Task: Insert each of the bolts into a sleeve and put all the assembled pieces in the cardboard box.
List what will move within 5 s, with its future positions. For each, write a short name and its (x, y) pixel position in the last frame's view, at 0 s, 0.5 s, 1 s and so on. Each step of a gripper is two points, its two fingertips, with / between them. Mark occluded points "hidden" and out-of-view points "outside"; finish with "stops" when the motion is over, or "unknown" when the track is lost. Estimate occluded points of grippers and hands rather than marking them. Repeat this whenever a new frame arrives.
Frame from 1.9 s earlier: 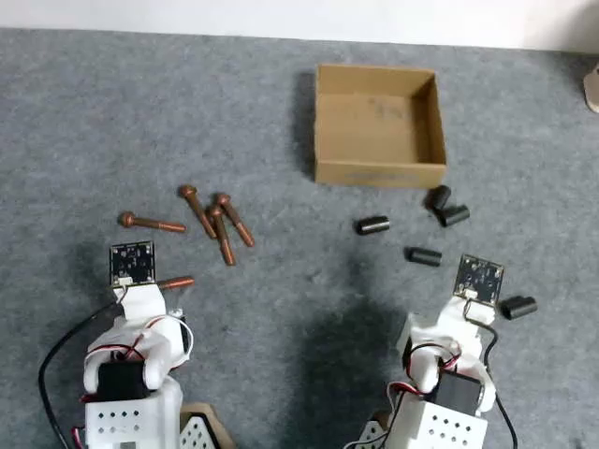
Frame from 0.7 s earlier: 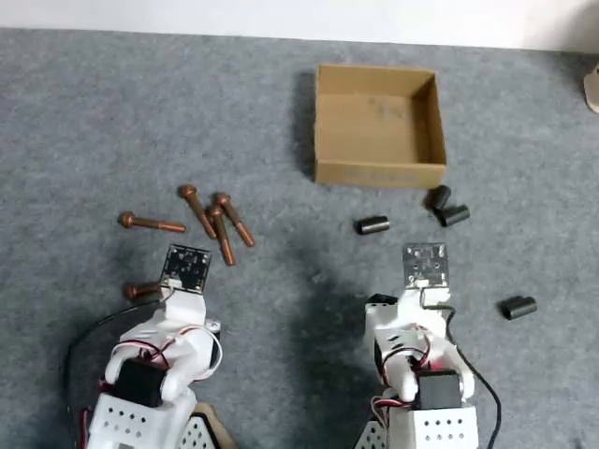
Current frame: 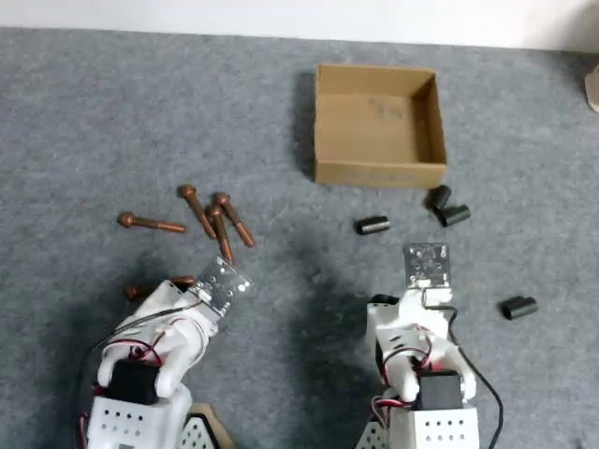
copper bolt: (198, 210) (198, 210) (198, 210) (198, 210) (198, 210) (194, 214) (189, 218) (188, 219) (187, 220) (195, 232) (198, 237)
left gripper: (181, 304)/(188, 311) (153, 286)/(163, 289) (155, 241)/(167, 241) (164, 204)/(179, 198) (183, 192)/(205, 179) (179, 202)/(199, 190) (176, 211)/(194, 201) (165, 216)/(189, 198) (166, 212)/(185, 199) (177, 217)/(194, 207) (182, 220)/(198, 212)

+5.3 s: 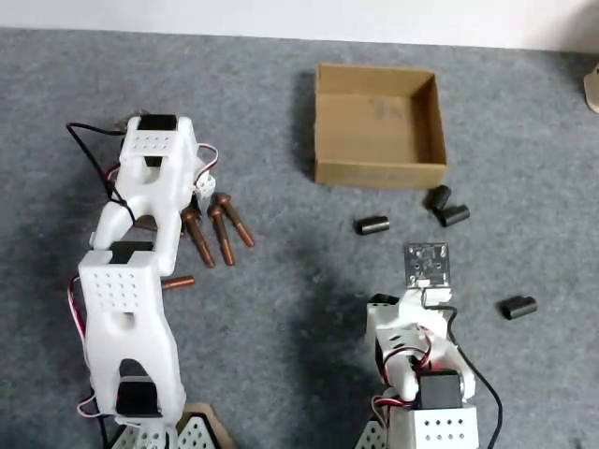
copper bolt: (198, 239) (193, 221) (189, 210) stops
left gripper: (183, 222)/(199, 214) (182, 205)/(198, 199) (180, 197)/(197, 193) (179, 204)/(197, 200) (180, 208)/(199, 204) (184, 209)/(201, 205) stops
right gripper: (392, 301)/(383, 301) (392, 301)/(383, 301) (393, 301)/(383, 301) (394, 301)/(385, 301) (395, 300)/(386, 300) (396, 300)/(387, 300) (403, 298)/(394, 297) (421, 299)/(412, 296) (440, 310)/(432, 305) (456, 323)/(447, 317) (476, 331)/(467, 323)

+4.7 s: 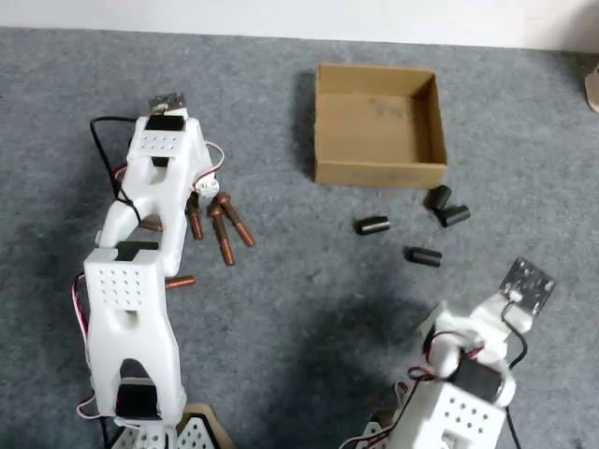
right gripper: (456, 333)/(447, 327) (489, 330)/(479, 320) (512, 328)/(500, 311) (527, 326)/(512, 301) (527, 324)/(512, 298) (525, 322)/(510, 297) (523, 320)/(511, 297) (522, 318)/(511, 298) (517, 314)/(505, 296) (505, 306)/(491, 291) (494, 298)/(477, 285)

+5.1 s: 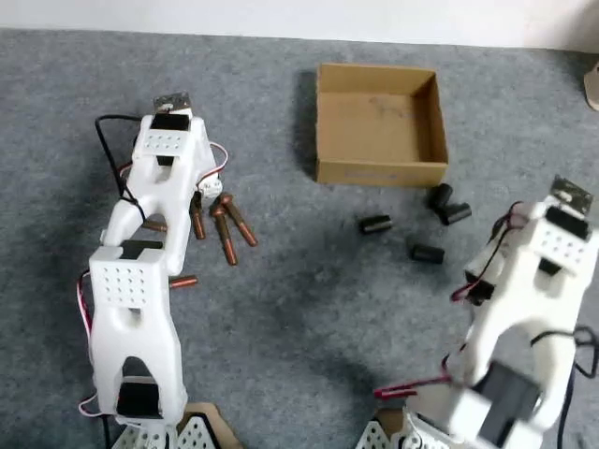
copper bolt: (197, 210) (199, 215) (202, 221) (204, 226) (211, 233) (212, 222) (218, 201) (257, 195) (278, 188) (276, 177) (282, 195)
black sleeve: hidden hidden hidden hidden (404, 259) (369, 265) (343, 278) (330, 269) (322, 273) (318, 265) (316, 264)
copper bolt: (225, 235) (227, 238) (229, 242) (231, 245) (237, 250) (237, 250) (237, 250) hidden hidden hidden (237, 250)
left gripper: (189, 208)/(204, 204) (192, 212)/(207, 209) (195, 217)/(209, 214) (197, 222)/(212, 219) (204, 226)/(218, 224) (204, 214)/(218, 211) (210, 195)/(223, 190) (250, 190)/(263, 184) (271, 183)/(285, 179) (269, 173)/(283, 167) (275, 192)/(290, 186)
right gripper: (491, 297)/(475, 284) (470, 292)/(453, 283) (450, 288)/(431, 282) (429, 284)/(410, 281) (414, 251)/(393, 249) (379, 254)/(358, 255) (349, 265)/(329, 271) (337, 254)/(317, 262) (329, 258)/(309, 267) (324, 250)/(304, 259) (322, 248)/(302, 257)

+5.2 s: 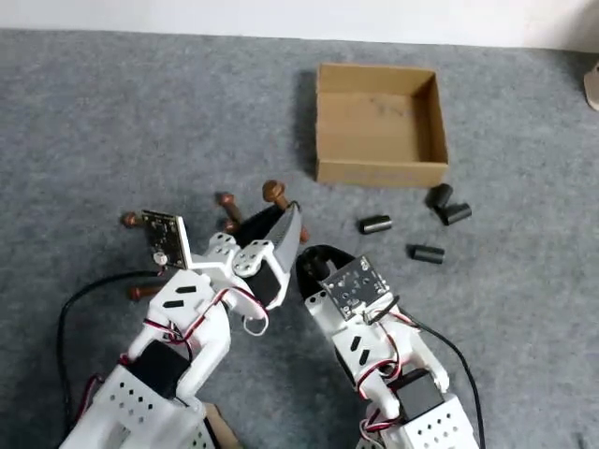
copper bolt: (286, 210) (288, 221) (295, 229) (308, 243) (327, 253) (346, 259) (356, 263) (372, 263) (390, 231) (416, 176) (434, 136)
black sleeve: (316, 265) (316, 265) (316, 265) (318, 265) (332, 266) (350, 269) (360, 273) (374, 272) (391, 240) (403, 206) hidden
left gripper: (280, 208)/(295, 202) (282, 218)/(297, 212) (288, 225)/(302, 220) (294, 235)/(323, 234) (293, 235)/(343, 246) (288, 228)/(355, 251) (283, 224)/(351, 246) (283, 224)/(352, 245) (260, 230)/(331, 239) (236, 233)/(308, 231) (234, 231)/(305, 229)
right gripper: (322, 249)/(302, 258) (322, 249)/(302, 258) (322, 248)/(302, 258) (323, 248)/(303, 257) (334, 244)/(314, 253) (350, 241)/(329, 248) (362, 246)/(340, 253) (378, 248)/(356, 253) (397, 221)/(376, 224) (424, 171)/(403, 172) (444, 137)/(425, 138)

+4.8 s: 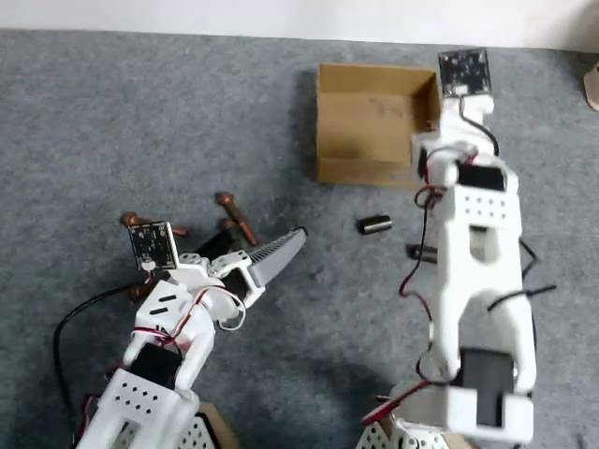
copper bolt: (435, 146) (433, 122) (433, 126) (430, 134) (391, 138) (364, 146) (355, 151) (350, 155) stops
black sleeve: hidden hidden hidden (428, 148) (396, 149) (372, 155) (364, 158) (359, 160) stops
right gripper: (445, 145)/(426, 145) (443, 126)/(425, 128) (443, 132)/(424, 133) (451, 121)/(426, 121) (452, 119)/(422, 118) (474, 134)/(442, 126) (477, 166)/(446, 152) (474, 202)/(444, 183) (471, 219)/(442, 198) (475, 213)/(447, 196) (490, 202)/(461, 184)

